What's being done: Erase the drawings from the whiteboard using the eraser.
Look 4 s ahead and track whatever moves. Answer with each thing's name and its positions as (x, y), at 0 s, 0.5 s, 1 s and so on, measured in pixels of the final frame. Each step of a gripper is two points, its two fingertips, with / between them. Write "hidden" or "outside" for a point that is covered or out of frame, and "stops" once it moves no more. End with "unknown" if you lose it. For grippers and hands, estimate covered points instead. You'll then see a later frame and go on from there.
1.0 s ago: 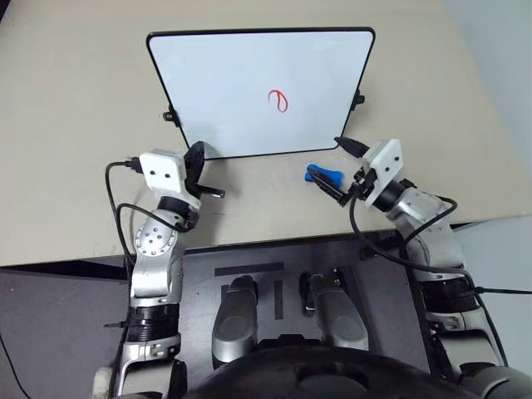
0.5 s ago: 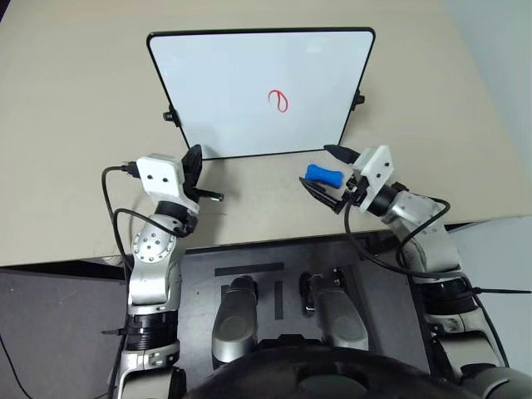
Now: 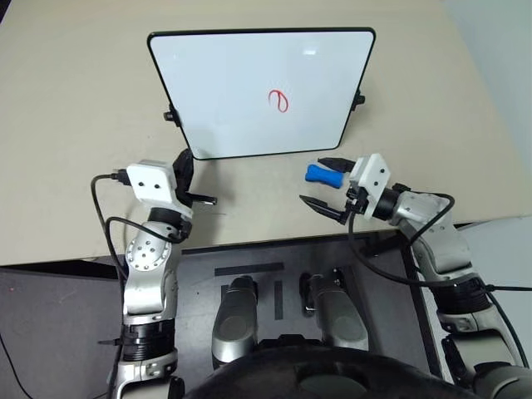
blue bone-shaped eraser: (324, 175) (325, 174) (324, 174) (311, 158) (301, 136) (291, 115) (286, 111) (273, 93) (287, 129)
left gripper: (188, 149)/(191, 152) (194, 146)/(198, 150) (197, 145)/(200, 148) (198, 144)/(202, 147) (200, 142)/(203, 145) (201, 140)/(205, 143) stops
right gripper: (299, 196)/(318, 160) (304, 201)/(321, 168) (313, 184)/(320, 171) (303, 162)/(307, 157) (293, 142)/(296, 137) (283, 122)/(286, 116) (278, 119)/(281, 112) (265, 102)/(268, 95) (280, 138)/(282, 132)

